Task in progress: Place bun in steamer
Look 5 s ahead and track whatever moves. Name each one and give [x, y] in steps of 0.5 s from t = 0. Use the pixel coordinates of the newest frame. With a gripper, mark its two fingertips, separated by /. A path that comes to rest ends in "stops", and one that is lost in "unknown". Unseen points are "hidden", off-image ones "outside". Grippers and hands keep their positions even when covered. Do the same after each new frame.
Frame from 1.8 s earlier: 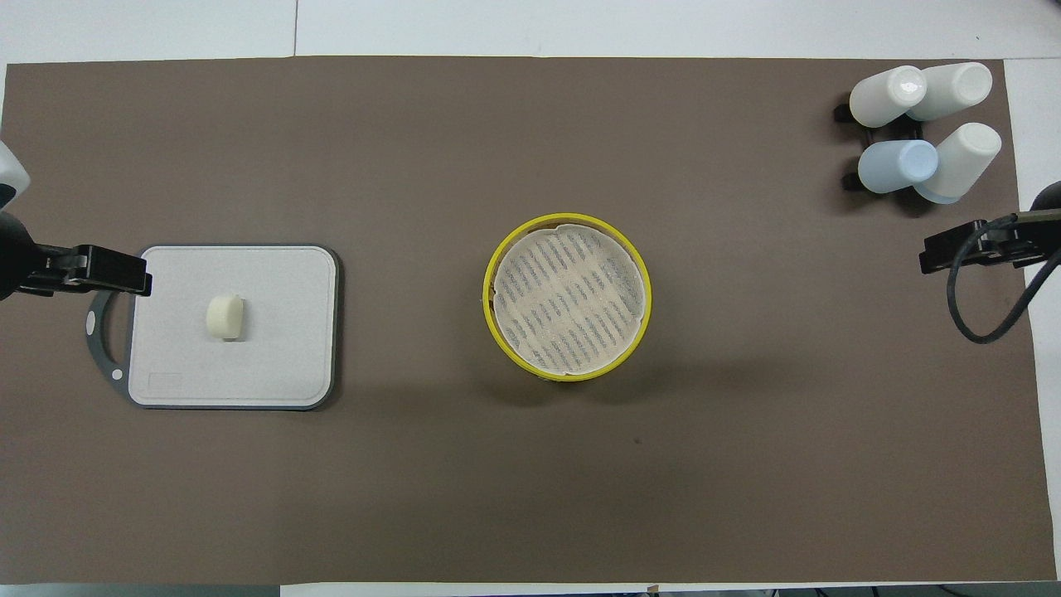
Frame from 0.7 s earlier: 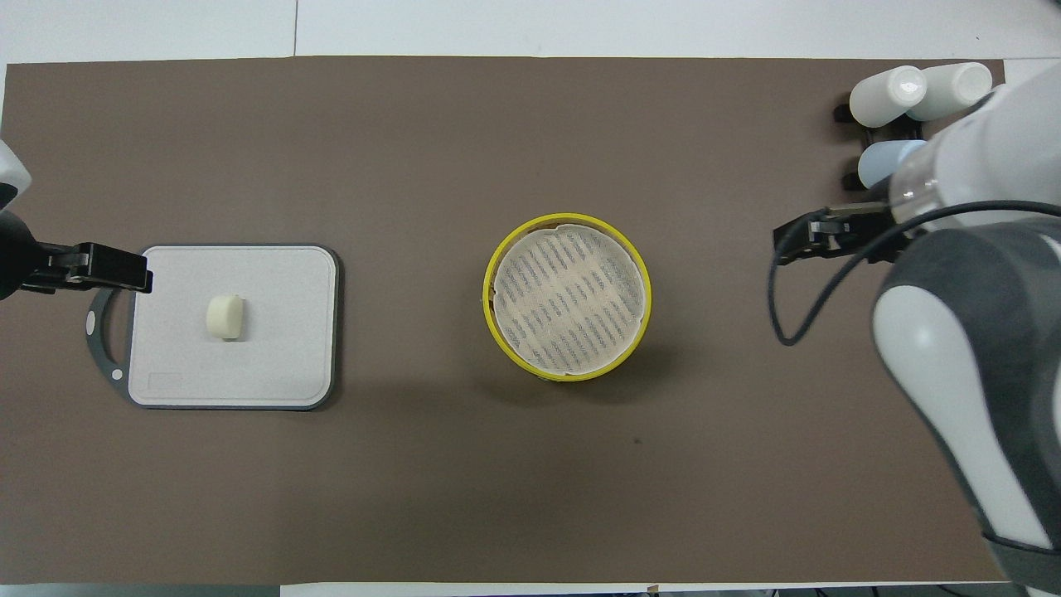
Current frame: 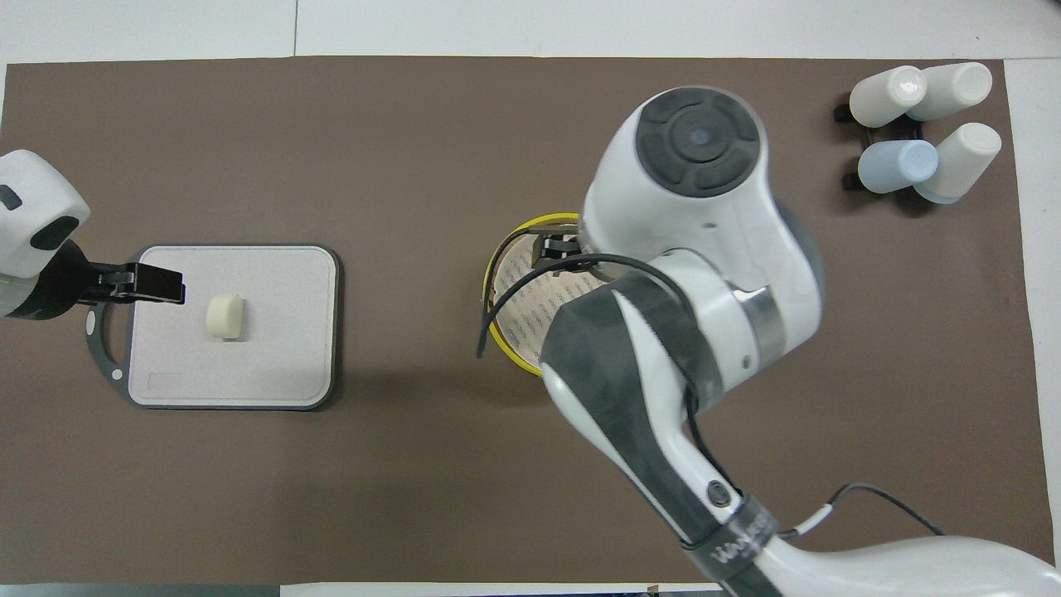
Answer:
pale cream bun: [225, 317] [225, 317] [225, 317] [228, 317] [230, 316] [233, 314] [253, 288] hidden hidden hidden hidden
yellow-rimmed steamer lid with cloth liner: [567, 297] [567, 297] [567, 297] [569, 297] [570, 296] [665, 217] hidden [837, 164] stops
robot's left gripper: [190, 299]/[112, 301] [223, 315]/[155, 315] [246, 313]/[184, 311] [250, 320]/[190, 318] [255, 323]/[195, 321] [245, 321]/[220, 320] [265, 285]/[255, 285] [452, 247]/[439, 250] [563, 296]/[548, 298] [569, 291]/[532, 298] [570, 289]/[511, 301]
robot's right gripper: [571, 287]/[501, 283] [531, 286]/[464, 281] [530, 293]/[464, 289] [515, 293]/[481, 292] [489, 291]/[484, 291] [570, 222]/[564, 222] [737, 154]/[730, 154] [760, 152]/[754, 152] stops

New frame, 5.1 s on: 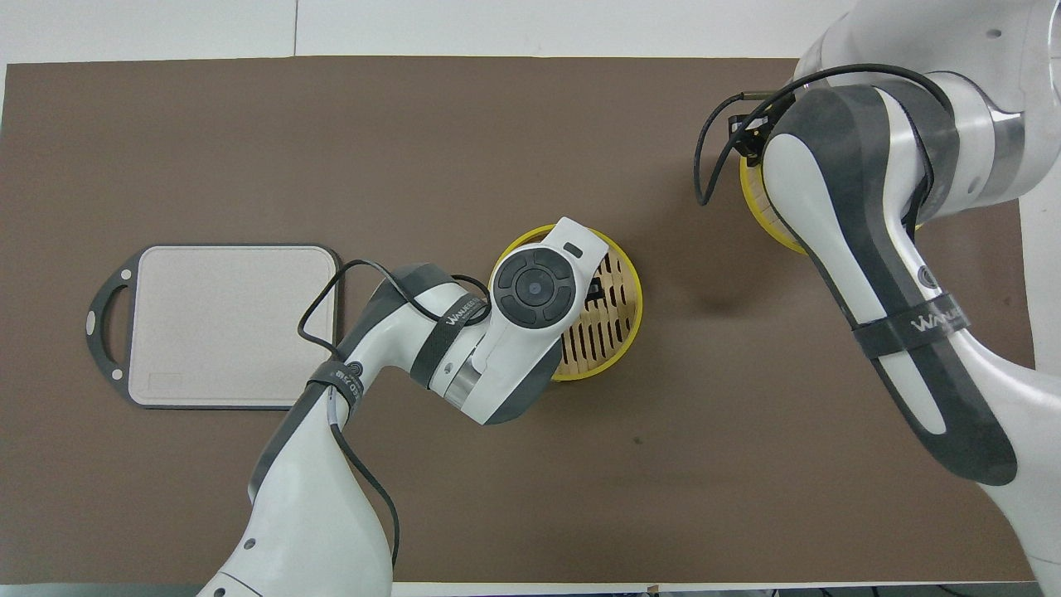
yellow-rimmed steamer lid with cloth liner: [832, 169] [799, 179] hidden [588, 271] [576, 284] [572, 293] stops
robot's left gripper: [552, 279]/[491, 295] [443, 263]/[373, 282] [278, 256]/[200, 269] [207, 265]/[121, 273] [175, 264]/[83, 274] [154, 266]/[63, 280] [143, 271]/[48, 277] [145, 286]/[51, 292] stops
robot's right gripper: [755, 158]/[749, 158] [714, 169]/[708, 168] [580, 217]/[573, 216] [492, 264]/[485, 264] [493, 273]/[487, 272] [490, 288]/[484, 287] [484, 287]/[478, 287] [484, 289]/[478, 289] [496, 287]/[473, 286] [557, 256]/[488, 250] [782, 175]/[708, 180]

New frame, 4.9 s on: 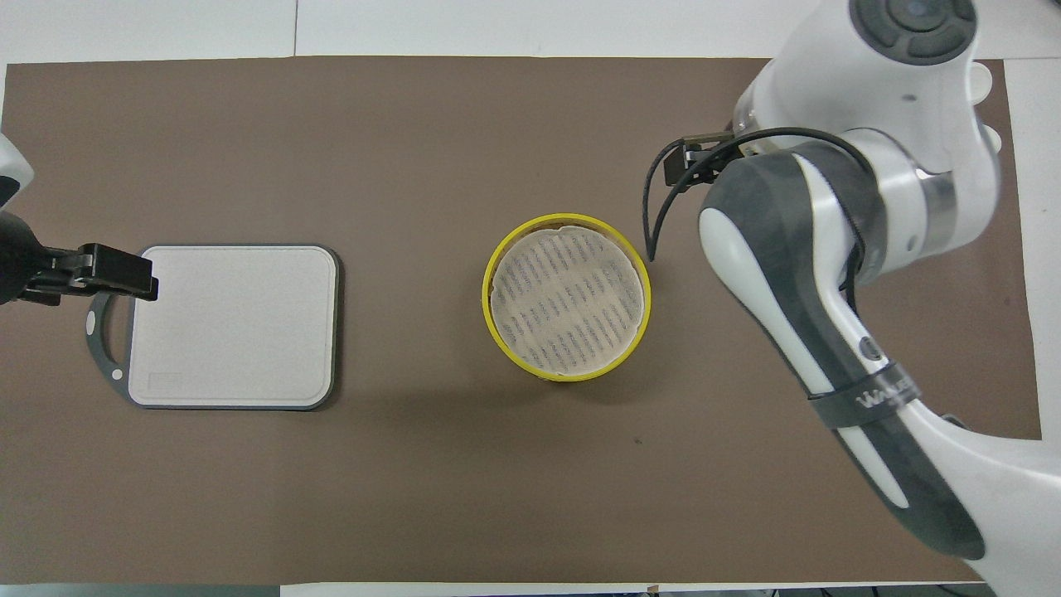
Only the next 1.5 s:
robot's right gripper: [754, 178]/[680, 183] [889, 191]/[808, 193] [973, 245]/[892, 249] [1006, 245]/[922, 247]

